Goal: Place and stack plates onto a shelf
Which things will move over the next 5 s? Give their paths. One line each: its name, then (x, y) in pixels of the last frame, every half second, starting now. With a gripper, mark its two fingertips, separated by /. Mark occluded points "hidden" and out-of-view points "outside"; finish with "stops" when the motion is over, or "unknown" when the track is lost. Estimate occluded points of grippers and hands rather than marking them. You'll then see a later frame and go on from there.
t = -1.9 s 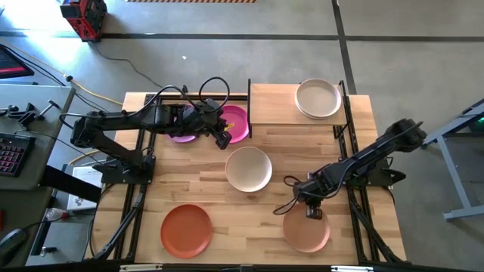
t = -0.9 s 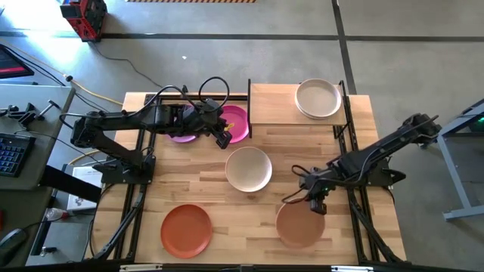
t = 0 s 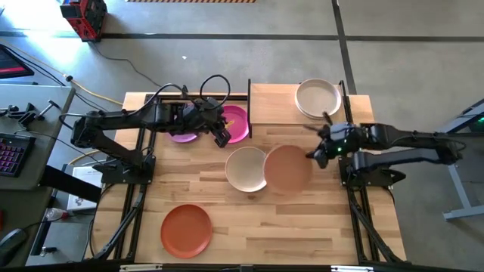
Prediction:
peach plate: (288, 169) (297, 143) (306, 116) (315, 90) (318, 91) (321, 92) (320, 94) (321, 93) (317, 94) (314, 95) (313, 96)
robot's left gripper: (225, 118)/(229, 122) (219, 101)/(222, 106) (212, 84)/(215, 89) (205, 76)/(209, 81) stops
robot's right gripper: (306, 155)/(306, 155) (309, 125)/(309, 125) (334, 100)/(334, 100) (338, 95)/(338, 95) (343, 98)/(343, 98) (342, 99)/(342, 99) (341, 100)/(341, 100) (343, 100)/(343, 100) (337, 102)/(337, 102) (335, 104)/(335, 104) (333, 104)/(334, 105)

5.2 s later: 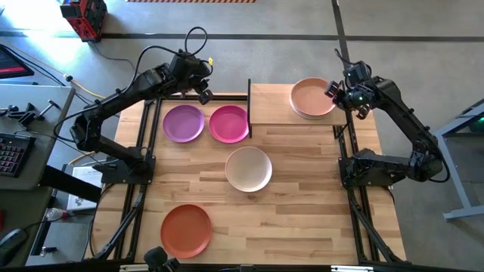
robot's left gripper: (204, 75)/(208, 80) (204, 75)/(208, 80) (204, 75)/(208, 80) (204, 75)/(208, 80) (204, 75)/(208, 80) (204, 75)/(208, 80) (203, 77)/(206, 82) (199, 83)/(202, 88) stops
robot's right gripper: (333, 103)/(336, 106) (328, 105)/(332, 108) (327, 105)/(331, 108) (325, 105)/(329, 107) (321, 107)/(325, 109) (295, 95)/(299, 97) (277, 99)/(281, 100) (276, 98)/(278, 98) (279, 105)/(282, 105) (289, 104)/(291, 103) (296, 103)/(298, 102)

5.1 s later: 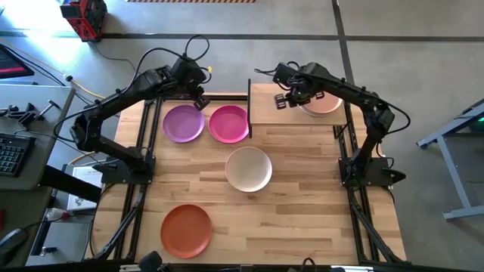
purple plate: (184, 123) (184, 123) (184, 123) (184, 123) (184, 123) (185, 124) (184, 125) (180, 124) (178, 122) (187, 105) (199, 84)
robot's left gripper: (198, 84)/(202, 89) (193, 103)/(196, 107) (190, 128)/(194, 131) (192, 136)/(196, 139) (190, 139)/(194, 142) (189, 141)/(192, 144) (188, 141)/(191, 144) (189, 143)/(189, 144) (189, 139)/(189, 139) (192, 123)/(192, 123) (197, 101)/(197, 101)
robot's right gripper: (295, 104)/(297, 103) (273, 106)/(274, 105) (269, 99)/(271, 98) (269, 99)/(271, 98) (269, 99)/(271, 98) (269, 99)/(271, 98) (268, 101)/(270, 100) (267, 104)/(268, 103) (263, 102)/(266, 100) (253, 85)/(258, 83) (247, 52)/(251, 49)

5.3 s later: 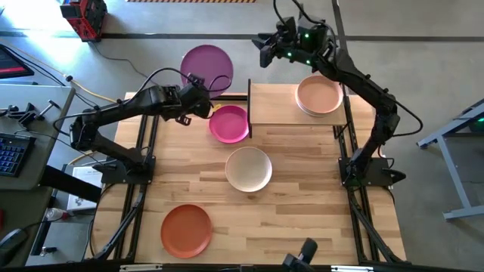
purple plate: (206, 71) (216, 66) (222, 62) (227, 62) (228, 63) (231, 65) (236, 62) (250, 59) (265, 71) (272, 87) (274, 94)
robot's left gripper: (197, 95)/(197, 95) (205, 88)/(205, 88) (208, 85)/(208, 85) (212, 84)/(212, 84) (214, 86)/(214, 86) (216, 85)/(215, 88) (217, 86)/(217, 93) (213, 86)/(216, 93) stops
robot's right gripper: (253, 40)/(258, 36) (254, 52)/(259, 49) (250, 59)/(255, 56) (249, 60)/(254, 58) (252, 59)/(252, 59) (254, 62)/(254, 62) (258, 59)/(258, 59) (272, 53)/(272, 53) (288, 68)/(288, 68) (296, 79)/(296, 79) (289, 86)/(289, 86)

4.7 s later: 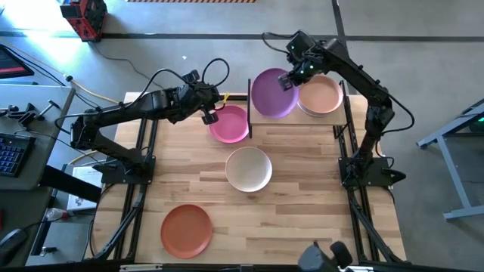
robot's right gripper: (292, 83)/(292, 83) (288, 88)/(288, 88) (291, 89)/(291, 89) (291, 89)/(291, 89) (288, 90)/(288, 90) (288, 89)/(288, 89) (289, 89)/(290, 88) (288, 87)/(292, 86) (291, 91)/(294, 90) (294, 91)/(297, 90) (283, 91)/(286, 90)

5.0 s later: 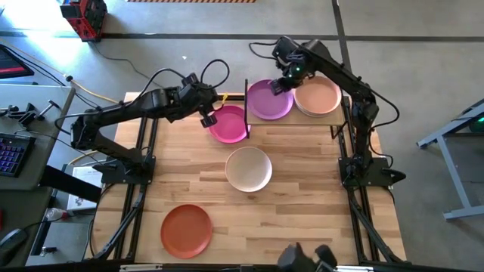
magenta plate: (229, 124) (229, 124) (229, 124) (229, 124) (229, 124) (228, 125) (220, 121) (214, 113) (213, 100) (218, 91) (222, 82)
robot's left gripper: (210, 92)/(213, 98) (216, 107)/(217, 114) (217, 125)/(216, 132) (215, 134)/(214, 140) (216, 137)/(215, 143) (216, 137)/(215, 142) (213, 138)/(213, 139) (210, 133)/(210, 133) (202, 117)/(202, 117) (205, 109)/(205, 109) (212, 101)/(212, 102)
robot's right gripper: (283, 91)/(286, 90) (269, 106)/(272, 104) (271, 112)/(274, 110) (271, 111)/(274, 109) (272, 109)/(275, 107) (272, 109)/(275, 107) (269, 107)/(273, 105) (261, 92)/(264, 90) (245, 74)/(248, 70) (242, 73)/(247, 68) (242, 76)/(247, 72)

